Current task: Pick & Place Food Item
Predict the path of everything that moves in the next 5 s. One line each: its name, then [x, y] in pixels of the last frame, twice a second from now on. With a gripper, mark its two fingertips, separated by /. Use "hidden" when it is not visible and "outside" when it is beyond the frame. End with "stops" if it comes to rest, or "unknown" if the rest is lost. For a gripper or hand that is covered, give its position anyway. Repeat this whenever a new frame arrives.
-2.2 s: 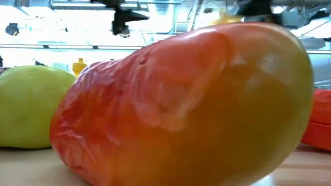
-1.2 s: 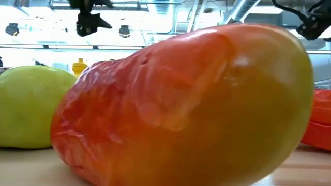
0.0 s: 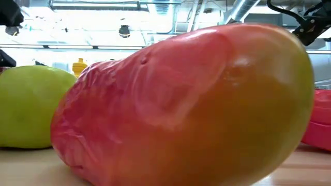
robot's left gripper: outside outside outside [26, 7]/outside outside outside outside outside outside outside outside
robot's right gripper: outside outside outside outside [228, 31]/[226, 40] outside/[182, 9] outside outside outside outside outside

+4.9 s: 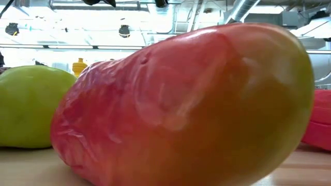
robot's left gripper: outside outside [177, 22]/[178, 1] [176, 57]/[180, 37] [168, 75]/[165, 61] [160, 119]/[158, 116] [163, 100]/[163, 95] [164, 41]/[164, 20] outside outside outside
robot's right gripper: outside outside [326, 64]/[329, 64] outside outside outside outside [220, 29]/[220, 44] outside outside outside

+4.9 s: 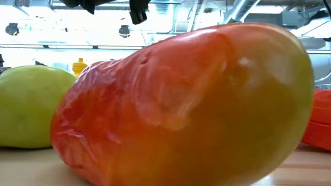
robot's left gripper: outside outside outside outside outside outside [57, 2]/outside [42, 36]/outside [56, 67]/outside [39, 96]/outside [18, 125]/outside
robot's right gripper: outside outside outside [281, 10]/[278, 23] outside outside outside outside outside outside outside

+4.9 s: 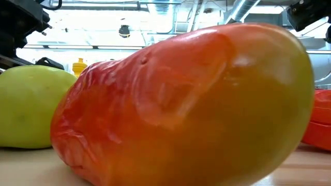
dark red fruit: hidden hidden [67, 40] hidden hidden hidden hidden hidden [318, 38] [330, 51] hidden
robot's left gripper: [21, 121]/outside [42, 92]/outside [119, 15]/outside outside outside outside outside outside outside outside outside
robot's right gripper: outside outside [330, 41]/[317, 61] outside/[211, 1] outside outside outside outside [288, 19]/[290, 30] outside outside

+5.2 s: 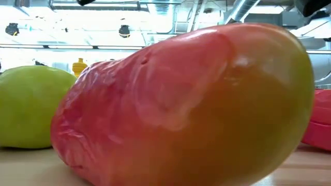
green apple: [32, 107] [32, 107] [39, 104] [51, 104] hidden hidden hidden hidden hidden hidden hidden
robot's left gripper: outside [79, 3]/outside [94, 105]/[27, 87] [97, 115]/[56, 112] [153, 37]/[154, 5] outside outside outside outside outside outside
robot's right gripper: outside outside outside outside outside outside outside outside outside outside [320, 18]/[316, 34]

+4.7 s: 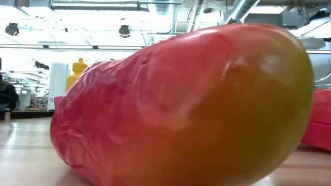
green apple: hidden hidden [330, 75] hidden [330, 87] [330, 91] [330, 94] stops
robot's left gripper: outside outside outside outside outside outside outside outside outside [9, 93]/outside outside

